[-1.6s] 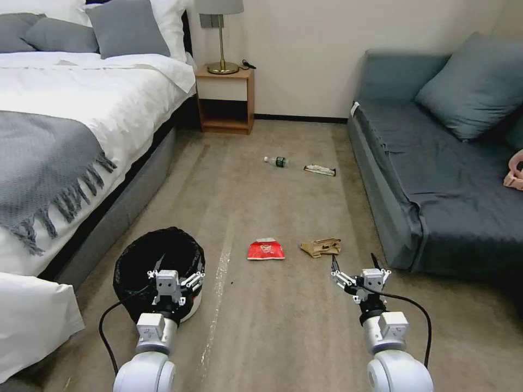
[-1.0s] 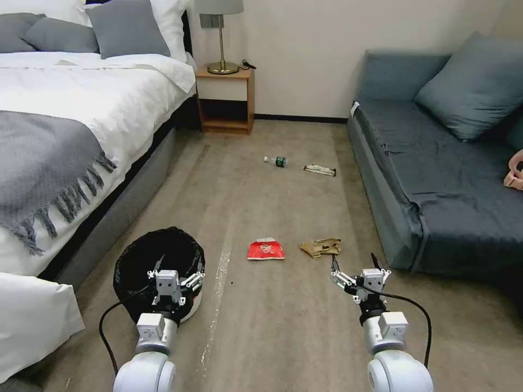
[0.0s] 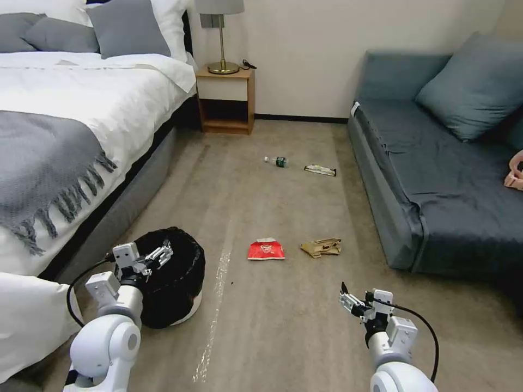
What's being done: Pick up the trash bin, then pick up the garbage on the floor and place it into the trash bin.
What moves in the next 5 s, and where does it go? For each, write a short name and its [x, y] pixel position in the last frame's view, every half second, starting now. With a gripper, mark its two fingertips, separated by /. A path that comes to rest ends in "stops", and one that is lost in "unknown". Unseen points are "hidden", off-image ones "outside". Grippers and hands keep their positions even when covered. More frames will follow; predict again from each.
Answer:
robot's left gripper: [134, 248]/[170, 239] [135, 250]/[170, 242] [106, 252]/[145, 244] [73, 247]/[116, 241] [79, 252]/[118, 247] [91, 266]/[127, 260] [101, 271]/[134, 265] [117, 272]/[132, 269] [121, 271]/[125, 271] [121, 265]/[122, 265] [115, 266]/[117, 266]
robot's right gripper: [380, 293]/[344, 285] [380, 293]/[344, 285] [377, 295]/[341, 287] [374, 295]/[339, 288] [379, 305]/[343, 296] [374, 307]/[339, 299] [370, 307]/[335, 299] [373, 301]/[338, 293] [369, 303]/[335, 295] [368, 302]/[333, 295] [365, 300]/[331, 292]

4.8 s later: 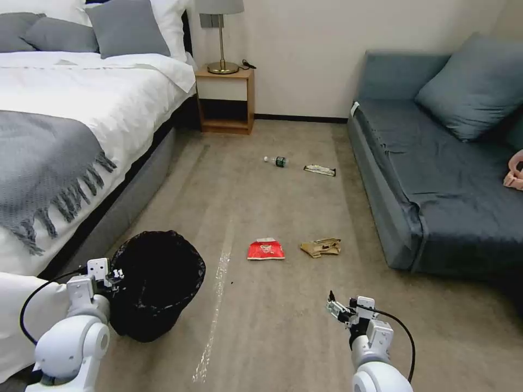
trash bin with black liner: [156, 285] [155, 280] [153, 274] stops
red paper wrapper: [266, 250] [266, 250] [266, 250] [266, 250] [266, 253] [266, 261] [266, 271] [266, 284] [266, 299] [266, 314] [266, 332]
crumpled brown paper bag: [321, 247] [321, 247] [321, 247] [321, 247] [322, 250] [323, 258] [325, 268] [328, 281] [330, 295] [334, 310] [337, 327]
robot's left gripper: [116, 266]/[118, 266] [114, 258]/[116, 258] [112, 251]/[114, 251] [116, 249]/[118, 249] stops
robot's right gripper: [366, 302]/[332, 294] [365, 298]/[330, 290] [367, 292]/[332, 285] [366, 290]/[332, 283] [363, 292]/[329, 285] [362, 293]/[329, 287] [362, 294]/[328, 287] [361, 295]/[327, 288] [360, 296]/[326, 290] stops

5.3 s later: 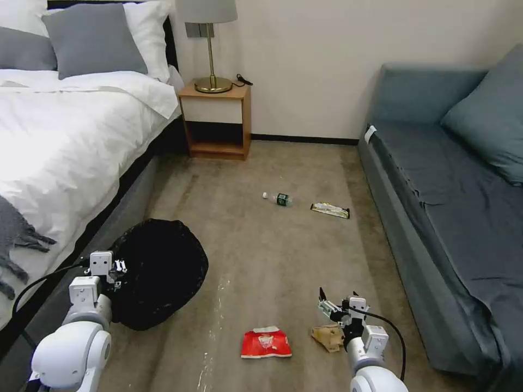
trash bin with black liner: [155, 274] [157, 277] [158, 279] [161, 282] [162, 284] [162, 284] [164, 283] [166, 283] [168, 283] stops
red paper wrapper: [266, 344] [266, 344] [266, 344] [266, 344] [266, 344] [268, 342] [271, 339] [274, 336] [278, 332] [274, 288] [267, 239]
robot's left gripper: [117, 253]/[119, 253] [121, 256]/[123, 256] [120, 263]/[122, 263] [121, 264]/[123, 264] [121, 267]/[123, 267] [124, 266]/[126, 266] [126, 265]/[127, 265] [127, 265]/[129, 264] [130, 266]/[132, 266] [129, 263]/[131, 263] [135, 266]/[136, 266]
robot's right gripper: [355, 295]/[322, 291] [337, 279]/[306, 284] [297, 283]/[275, 302] [278, 321]/[261, 348] [263, 327]/[246, 354] [272, 324]/[255, 349] [270, 332]/[261, 348] [271, 336]/[270, 338] [277, 321]/[277, 321] [277, 288]/[277, 288] [274, 230]/[274, 230]

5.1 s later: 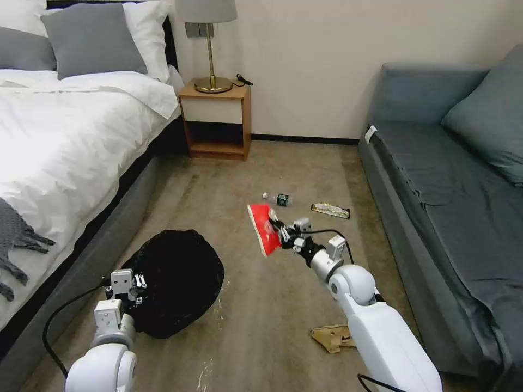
trash bin with black liner: [172, 283] [182, 284] [195, 283] [197, 283] [195, 283] [193, 284] [191, 285] [189, 285] [191, 286] [195, 286] [195, 287]
red paper wrapper: [265, 229] [217, 221] [194, 257] [205, 281] [193, 294] [185, 296] [182, 296] [179, 296] [181, 297] stops
robot's left gripper: [136, 267]/[138, 267] [149, 266]/[151, 265] [160, 264]/[162, 264] [162, 266]/[164, 266] [159, 266]/[161, 266] [158, 267]/[159, 267] [155, 263]/[157, 263] [154, 267]/[156, 267] [157, 268]/[159, 268] [161, 267]/[163, 267] [162, 268]/[163, 268]
robot's right gripper: [271, 219]/[270, 219] [220, 216]/[219, 216] [203, 247]/[203, 247] [219, 259]/[217, 260] [224, 257]/[209, 265] [265, 248]/[241, 260] [306, 251]/[283, 263] [342, 275]/[319, 291] [343, 311]/[321, 332] [348, 328]/[329, 350] [347, 327]/[328, 348]

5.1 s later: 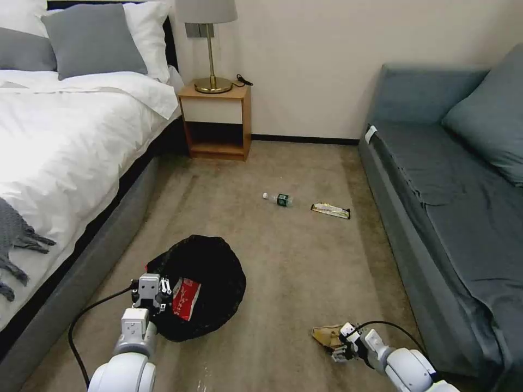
crumpled brown paper bag: [338, 337] [340, 338] [343, 331] [324, 292] [305, 254] [258, 253] [204, 261] [186, 276] [193, 276] stops
robot's right gripper: [346, 327]/[327, 348] [341, 332]/[332, 343] [339, 323]/[339, 323] [323, 286]/[323, 286] [300, 247]/[300, 247] [256, 235]/[256, 235] [197, 263]/[196, 263] [183, 283]/[183, 283] [196, 279]/[192, 283] [207, 264]/[188, 282] [237, 238]/[207, 252]

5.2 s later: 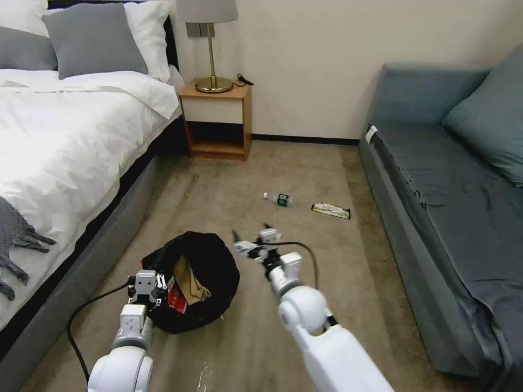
trash bin with black liner: [190, 282] [188, 279] [184, 279] [181, 281] [181, 280] [181, 282] [179, 282] stops
red paper wrapper: [176, 294] [173, 292] [169, 292] [168, 292] [168, 292] [166, 293] [164, 293] stops
crumpled brown paper bag: [190, 280] [187, 278] [183, 278] [181, 278] [181, 278] [181, 279] [179, 279] stops
robot's left gripper: [157, 263]/[158, 264] [155, 261]/[157, 262] [150, 262]/[152, 262] [148, 264]/[150, 264] [148, 263]/[149, 264] [146, 264]/[148, 265] stops
robot's right gripper: [265, 226]/[234, 233] [332, 242]/[301, 241] [358, 267]/[326, 265] [359, 276]/[327, 273] [356, 274]/[324, 272] [355, 274]/[324, 273] [353, 275]/[322, 274] [353, 277]/[322, 275] [353, 279]/[322, 277] stops

